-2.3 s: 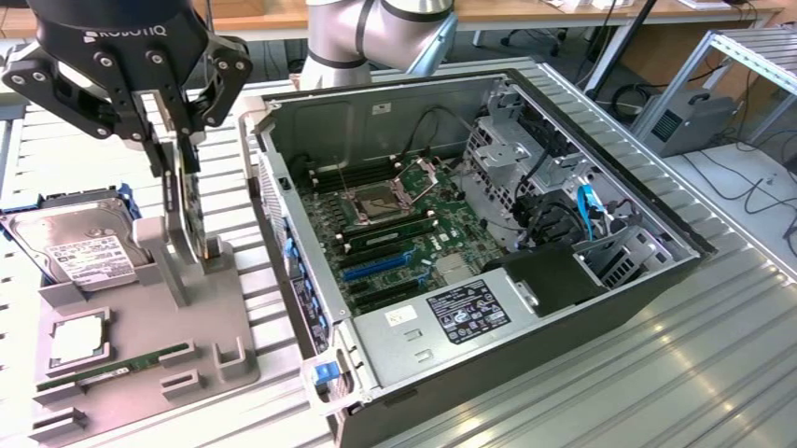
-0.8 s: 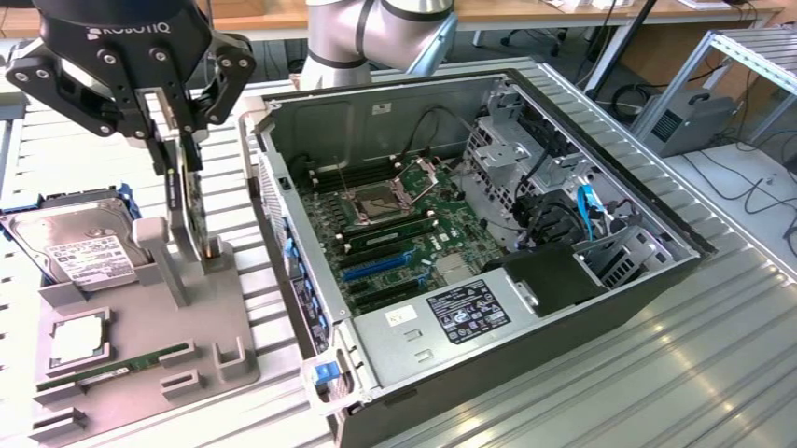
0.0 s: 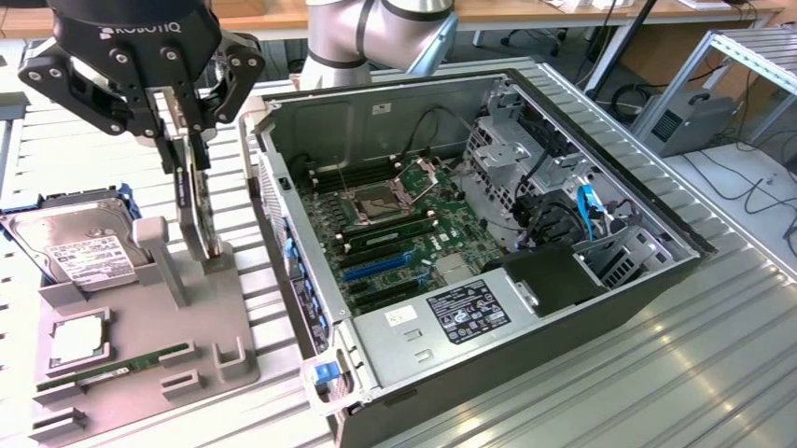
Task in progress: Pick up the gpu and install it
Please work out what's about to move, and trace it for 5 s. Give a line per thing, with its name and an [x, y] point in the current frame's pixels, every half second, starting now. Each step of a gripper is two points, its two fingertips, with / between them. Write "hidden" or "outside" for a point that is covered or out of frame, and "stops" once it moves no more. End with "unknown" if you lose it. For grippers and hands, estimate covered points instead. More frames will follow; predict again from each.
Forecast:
graphics card: [193, 190] [199, 189] [205, 187] [210, 186] [215, 185] [220, 184] [227, 182] [233, 180] [240, 179] [245, 178] [249, 177]
gripper: [200, 162]/[176, 165] [206, 161]/[182, 164] [212, 160]/[189, 163] [217, 159]/[194, 162] [222, 158]/[200, 161] [227, 157]/[205, 160] [233, 156]/[210, 159] [239, 155]/[217, 158] [245, 154]/[224, 157] [250, 153]/[228, 156] [254, 152]/[232, 155]

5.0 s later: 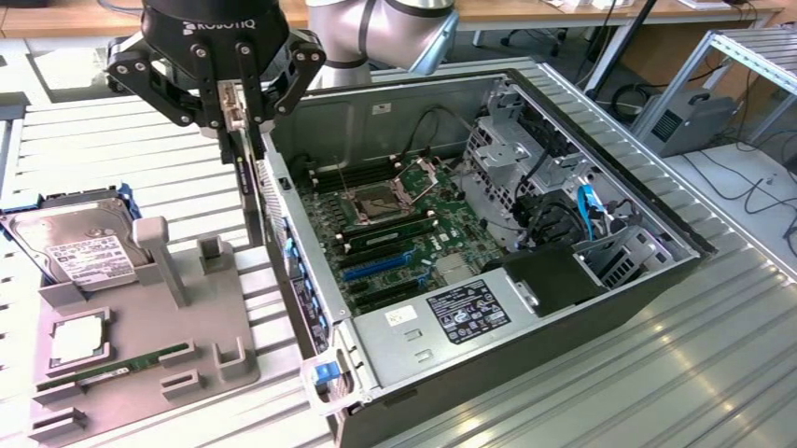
graphics card: [249, 177] [252, 176] [255, 175] [262, 175] [267, 174] [271, 173] [274, 172] [278, 172] [284, 171] [288, 170] [292, 169]
gripper: [254, 152]/[232, 155] [258, 152]/[236, 155] [261, 151]/[240, 154] [267, 150]/[246, 153] [272, 149]/[251, 152] [276, 149]/[255, 152] [280, 148]/[260, 151] [284, 147]/[264, 150] [289, 147]/[268, 149] [293, 146]/[273, 149] [297, 145]/[277, 148]

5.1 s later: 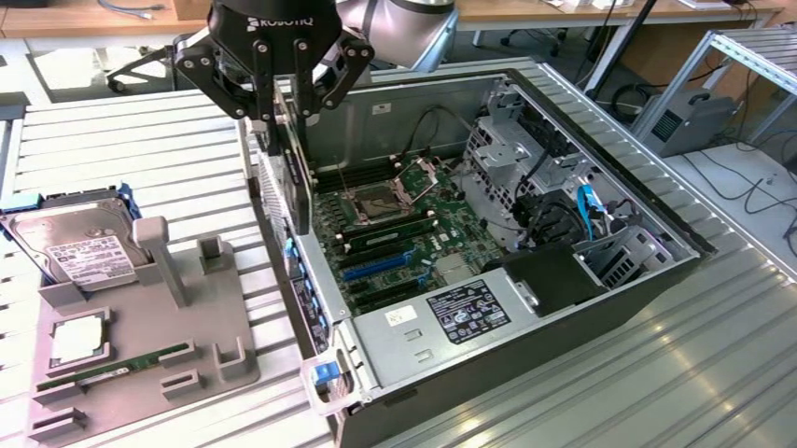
graphics card: [293, 169] [298, 168] [303, 168] [308, 167] [315, 165] [319, 165] [324, 164] [329, 164] [335, 163] [341, 162] [346, 161]
gripper: [298, 145]/[278, 148] [302, 144]/[282, 147] [307, 143]/[288, 146] [312, 143]/[292, 145] [318, 142]/[299, 144] [323, 141]/[304, 143] [328, 140]/[309, 143] [333, 139]/[314, 142] [337, 138]/[319, 141] [343, 137]/[324, 140] [348, 137]/[330, 139]

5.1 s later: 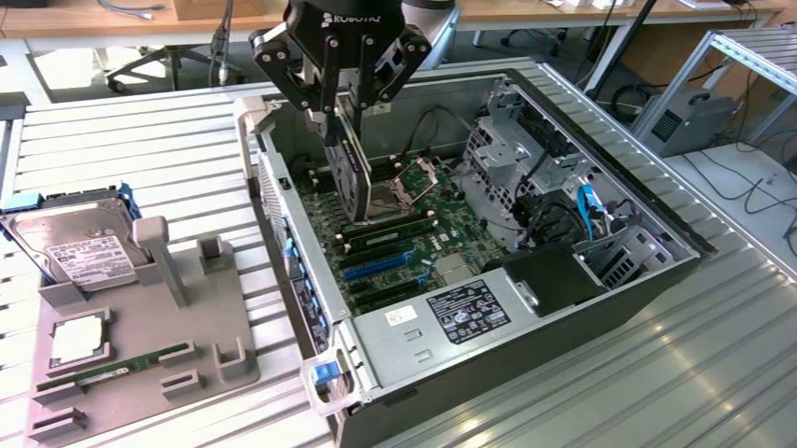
graphics card: [347, 161] [353, 160] [357, 159] [361, 158] [367, 157] [372, 156] [376, 156] [380, 155] [384, 154] [388, 153] [393, 152]
gripper: [349, 136]/[331, 139] [354, 136]/[335, 138] [358, 135]/[340, 137] [362, 134]/[344, 137] [366, 134]/[348, 136] [371, 133]/[354, 135] [375, 132]/[358, 134] [380, 131]/[363, 134] [384, 131]/[367, 133] [388, 130]/[371, 132] [392, 129]/[376, 131]

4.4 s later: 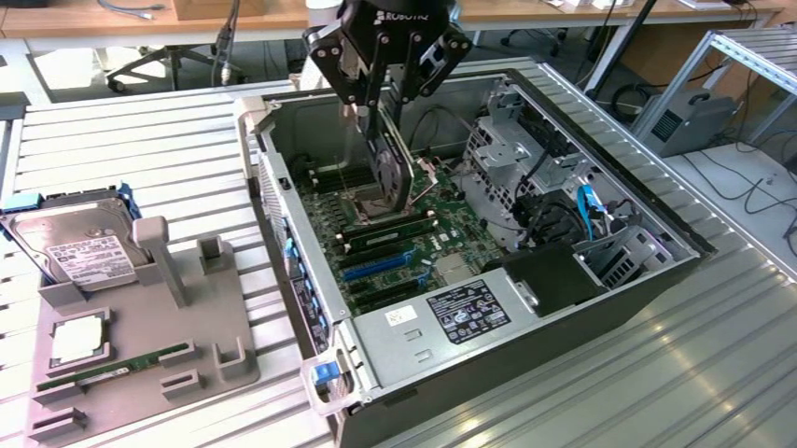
graphics card: [387, 153] [392, 152] [396, 151] [401, 151] [404, 150] [407, 149] [412, 148] [416, 147] [420, 146] [425, 145] [432, 143]
gripper: [388, 130]/[370, 132] [391, 129]/[375, 132] [396, 129]/[379, 131] [399, 128]/[383, 130] [403, 127]/[386, 130] [406, 127]/[390, 129] [410, 126]/[394, 128] [415, 125]/[399, 127] [419, 125]/[403, 127] [424, 124]/[408, 126] [431, 123]/[415, 125]

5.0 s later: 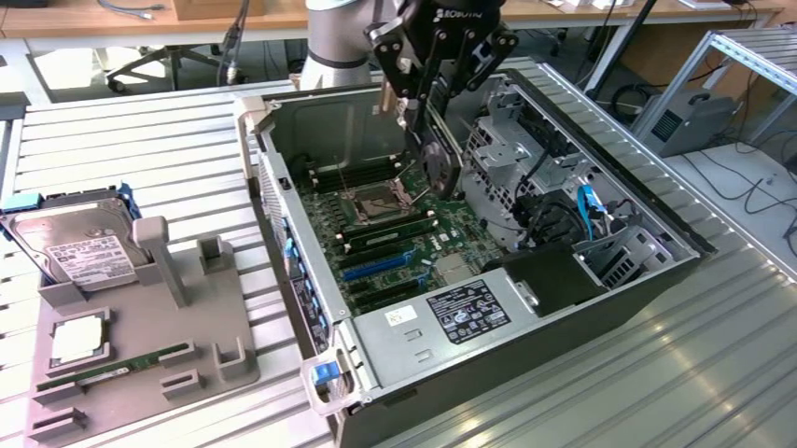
graphics card: [432, 143] [437, 142] [443, 141] [447, 140] [452, 139] [455, 138] [460, 137] [464, 135] [470, 135] [474, 134] [478, 133]
gripper: [431, 123]/[415, 125] [437, 122]/[421, 124] [442, 121]/[427, 123] [448, 120]/[433, 122] [452, 119]/[437, 121] [456, 119]/[441, 121] [460, 118]/[445, 120] [464, 117]/[450, 119] [470, 116]/[455, 118] [474, 116]/[460, 117] [479, 115]/[465, 117]

